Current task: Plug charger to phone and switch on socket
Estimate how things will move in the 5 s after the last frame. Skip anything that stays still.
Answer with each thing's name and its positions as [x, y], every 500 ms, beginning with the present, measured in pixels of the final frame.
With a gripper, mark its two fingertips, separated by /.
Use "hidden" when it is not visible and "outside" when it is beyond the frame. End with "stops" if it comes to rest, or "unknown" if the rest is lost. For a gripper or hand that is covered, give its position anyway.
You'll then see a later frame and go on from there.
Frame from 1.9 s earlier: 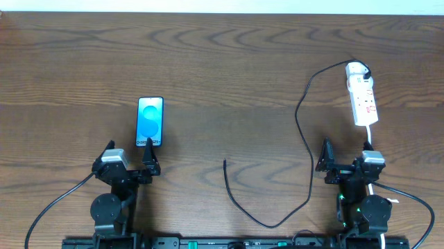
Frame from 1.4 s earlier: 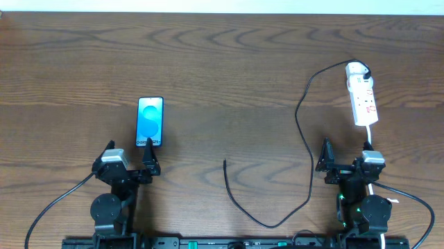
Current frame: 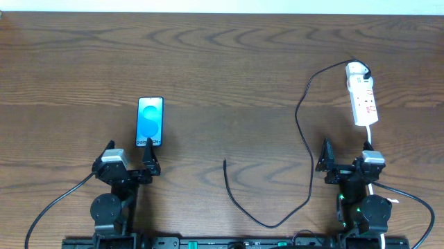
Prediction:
robot's left gripper: [114, 142]/[149, 140] [114, 142]/[149, 140] [114, 142]/[149, 140] [114, 142]/[149, 140] [116, 142]/[151, 141] [110, 126]/[148, 126] [109, 105]/[146, 106] [109, 89]/[146, 90] [115, 101]/[150, 101] [123, 105]/[144, 105] [116, 108]/[152, 107]

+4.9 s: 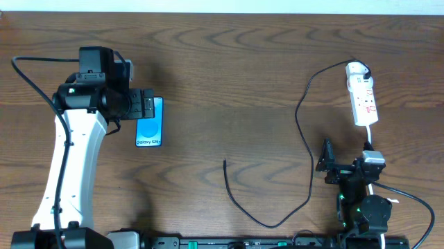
robot's left gripper: [116, 106]/[152, 105] [127, 112]/[161, 113] [131, 117]/[163, 117] [134, 120]/[165, 120] [135, 120]/[165, 120] [136, 120]/[166, 120] [133, 119]/[163, 120] [133, 119]/[163, 119] [133, 120]/[163, 121] stops

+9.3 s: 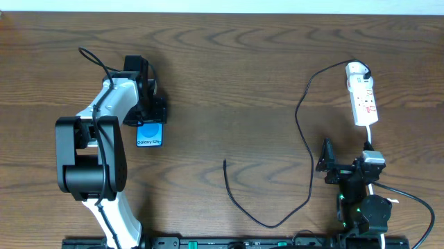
blue-screen smartphone: [150, 122] [150, 122] [150, 122] [150, 122] [150, 122] [150, 123] [151, 124] [162, 111] [185, 99] [202, 85] [204, 82]
robot's left gripper: [140, 121]/[162, 121] [140, 121]/[162, 121] [140, 121]/[162, 121] [140, 121]/[162, 121] [140, 121]/[162, 121] [140, 122]/[162, 122] [140, 123]/[162, 123] [145, 116]/[167, 115] [180, 98]/[196, 92] [200, 88]/[207, 72] [205, 86]/[207, 64]

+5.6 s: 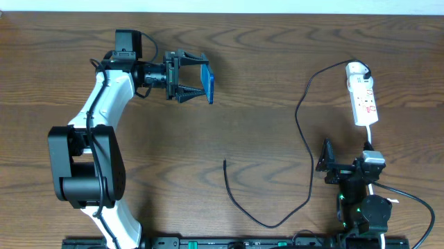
blue-screen smartphone: [207, 79] [207, 76] [207, 73] [207, 72] [207, 72] [207, 72] [207, 72] [207, 72] [207, 72] [207, 72] [204, 70]
robot's left gripper: [206, 88]/[207, 63] [206, 88]/[207, 62] [207, 82]/[207, 56] [207, 82]/[207, 55] [207, 82]/[207, 55] [207, 82]/[207, 55] [207, 82]/[207, 55] [207, 82]/[207, 55] [206, 81]/[207, 55] [206, 81]/[207, 55] [201, 78]/[204, 56]

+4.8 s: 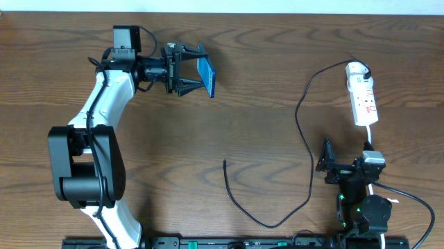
blue-screen smartphone: [206, 71] [203, 69] [208, 68] [205, 59] [204, 58] [204, 58] [204, 57] [204, 57] [204, 56] [206, 57] [210, 57]
robot's left gripper: [204, 79]/[206, 56] [197, 76]/[203, 56] [202, 74]/[210, 56] [201, 66]/[207, 46] [200, 65]/[206, 45] [200, 65]/[206, 45] [200, 64]/[206, 44] [200, 63]/[206, 43] [200, 63]/[206, 42] [203, 64]/[208, 43] [211, 65]/[217, 44]
robot's right gripper: [327, 139]/[365, 141] [327, 139]/[365, 141] [327, 139]/[365, 141] [327, 139]/[365, 141] [328, 139]/[366, 142] [318, 140]/[355, 137] [315, 130]/[354, 121] [286, 94]/[310, 83] [273, 86]/[291, 81] [236, 95]/[259, 81] [233, 79]/[260, 70]

